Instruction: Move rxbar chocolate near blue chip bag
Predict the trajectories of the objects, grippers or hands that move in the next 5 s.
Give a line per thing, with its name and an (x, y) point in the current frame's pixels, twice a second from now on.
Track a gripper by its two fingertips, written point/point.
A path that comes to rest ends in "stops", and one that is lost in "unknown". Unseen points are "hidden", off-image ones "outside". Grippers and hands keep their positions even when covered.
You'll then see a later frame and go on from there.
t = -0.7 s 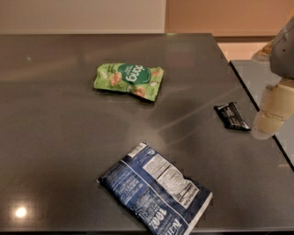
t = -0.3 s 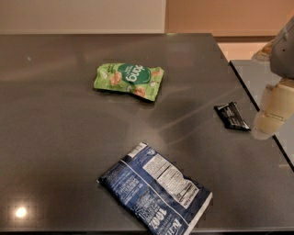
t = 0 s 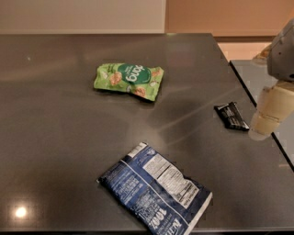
black rxbar chocolate bar: (232, 117) (232, 117) (232, 117) (232, 117) (232, 117) (232, 117) (232, 117) (232, 117) (231, 116) (230, 115) (226, 115)
robot gripper: (256, 137)/(254, 61) (248, 144)/(251, 73) (242, 146)/(248, 81) (238, 146)/(246, 87) (234, 146)/(244, 93) (232, 143)/(243, 94) (230, 140)/(240, 97) (229, 136)/(237, 103) (231, 130)/(235, 110) (232, 125)/(234, 114) (231, 122)/(232, 113)

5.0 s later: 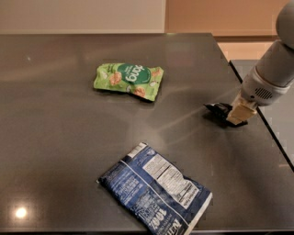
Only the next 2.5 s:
black rxbar chocolate bar: (226, 115) (215, 122) (204, 130) (194, 138) (189, 144) (188, 146)
robot gripper: (231, 122)/(232, 113) (223, 130)/(223, 119) (214, 138)/(215, 126) (206, 148)/(206, 134) (201, 154)/(202, 140) (199, 157)/(200, 142)

